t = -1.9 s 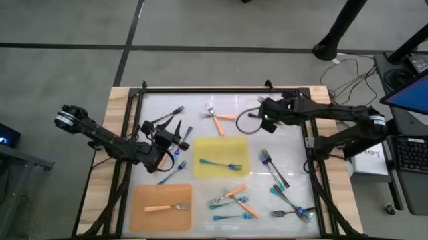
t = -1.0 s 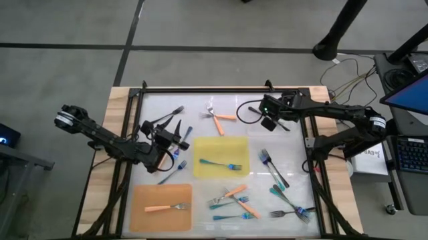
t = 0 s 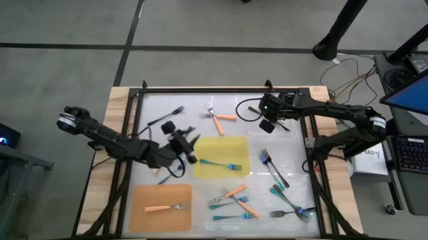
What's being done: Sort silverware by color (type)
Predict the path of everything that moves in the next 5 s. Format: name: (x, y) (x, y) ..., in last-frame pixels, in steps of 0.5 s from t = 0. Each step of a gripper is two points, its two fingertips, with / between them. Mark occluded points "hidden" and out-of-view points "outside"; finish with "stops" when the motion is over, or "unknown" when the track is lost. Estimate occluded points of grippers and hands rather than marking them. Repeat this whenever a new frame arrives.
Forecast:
iridescent blue fork: (183, 143) hidden (183, 143) (183, 143) (183, 144) (182, 143) (182, 138) (182, 129) (205, 135) (215, 147) (223, 153)
robot's left gripper: (197, 130)/(200, 136) (178, 131)/(181, 136) (179, 138)/(182, 143) (181, 140)/(184, 144) (181, 139)/(183, 143) (181, 140)/(183, 143) (182, 141)/(182, 141) (182, 128)/(182, 128) (206, 132)/(206, 132) (217, 146)/(217, 146) (219, 145)/(220, 149)

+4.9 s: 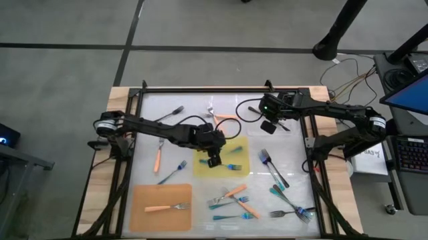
black fork: (276, 168) (276, 168) (276, 168) (276, 168) (276, 168) (276, 168) (276, 167) (277, 166) (276, 153) (276, 125) (276, 111)
robot's left gripper: (220, 145)/(221, 148) (214, 147)/(215, 152) (208, 145)/(210, 150) (204, 138)/(207, 142) (194, 132)/(197, 137) (167, 126)/(171, 131) (144, 112)/(148, 117) (144, 111)/(148, 116) (144, 111)/(148, 117) (148, 118)/(152, 123) (152, 123)/(155, 128)
robot's right gripper: (269, 114)/(271, 112) (275, 125)/(277, 122) (278, 146)/(280, 143) (276, 161)/(278, 158) (275, 166)/(278, 164) (275, 167)/(278, 164) (274, 168)/(276, 166) (276, 165)/(277, 165) (270, 158)/(270, 158) (273, 121)/(273, 121) (273, 110)/(274, 109)

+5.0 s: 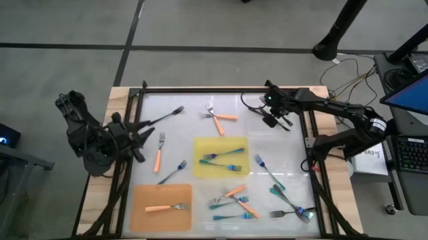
orange-handled fork: (159, 152) (159, 152) (159, 152) (159, 152) (159, 152) (160, 152) (162, 153) (167, 151) (190, 153) (193, 201) (169, 201)
black fork: (276, 111) (263, 119) stops
robot's left gripper: (152, 123)/(155, 128) (163, 152)/(165, 155) (152, 151)/(156, 153) (152, 150)/(156, 152) (153, 153)/(157, 155) (156, 155)/(160, 157) (157, 158)/(160, 160) (163, 156)/(164, 156) (186, 157)/(187, 158) (179, 200)/(179, 202) (163, 200)/(163, 203)

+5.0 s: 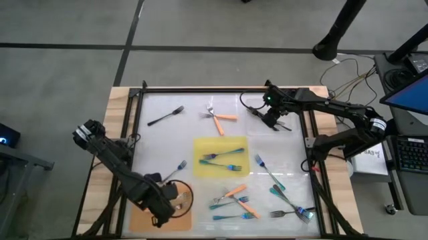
iridescent blue fork: (270, 172) (270, 172) (270, 172) (270, 172) (270, 172) (270, 172) (269, 170) (260, 157) (237, 143) (224, 153) (215, 153)
robot's left gripper: (163, 200)/(163, 203) (168, 195)/(169, 202) (186, 177)/(186, 184) (177, 161)/(178, 168) (166, 144)/(167, 148) (163, 135)/(164, 139) (166, 134)/(167, 137) (179, 145)/(180, 148) (180, 142)/(181, 146) (177, 142)/(179, 145) (168, 161)/(170, 164)
robot's right gripper: (271, 112)/(275, 108) (271, 114)/(274, 110) (278, 137)/(281, 134) (270, 157)/(272, 153) (267, 164)/(269, 160) (265, 170)/(267, 166) (266, 167)/(266, 166) (252, 152)/(252, 152) (222, 140)/(222, 140) (219, 148)/(219, 146) (227, 144)/(228, 140)

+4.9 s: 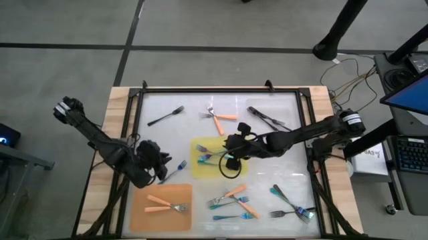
iridescent blue fork: (173, 173) (173, 173) (172, 172) (171, 172) (170, 172) (172, 168) (185, 157) (199, 152) (206, 158) (213, 163) (217, 162)
robot's left gripper: (169, 156)/(171, 158) (166, 167)/(168, 169) (164, 169)/(168, 173) (171, 171)/(175, 175) (171, 169)/(173, 171) (174, 167)/(174, 167) (181, 154)/(181, 154) (206, 145)/(206, 145) (218, 155)/(218, 155) (217, 163)/(217, 163) (217, 164)/(217, 166)
robot's right gripper: (223, 145)/(224, 141) (236, 140)/(237, 136) (238, 141)/(239, 137) (238, 141)/(239, 138) (238, 141)/(239, 138) (238, 141)/(240, 138) (241, 141)/(242, 137) (241, 139)/(242, 136) (245, 138)/(247, 135) (248, 138)/(249, 135) (252, 138)/(253, 135)

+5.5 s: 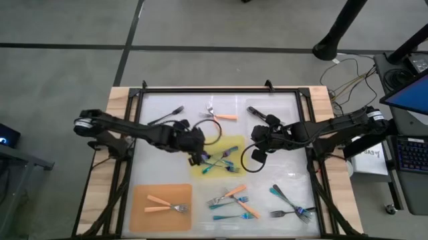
black fork: (166, 116) (166, 116) (166, 116) (166, 116) (166, 116) (167, 117) (179, 117) (192, 117) (204, 117) (215, 122) (225, 127)
robot's left gripper: (198, 138)/(199, 142) (172, 117)/(174, 119) (165, 120)/(167, 122) (164, 117)/(168, 121) (163, 115)/(167, 118) (165, 119)/(166, 121) (167, 121)/(167, 121) (176, 117)/(176, 117) (205, 118)/(205, 118) (221, 125)/(221, 125) (226, 128)/(226, 128)
robot's right gripper: (252, 138)/(253, 135) (252, 138)/(253, 135) (251, 138)/(253, 135) (251, 138)/(253, 135) (251, 138)/(253, 135) (251, 138)/(253, 135) (251, 138)/(253, 135) (251, 138)/(253, 135) (239, 137)/(240, 134) (233, 125)/(235, 122) (229, 122)/(232, 117)

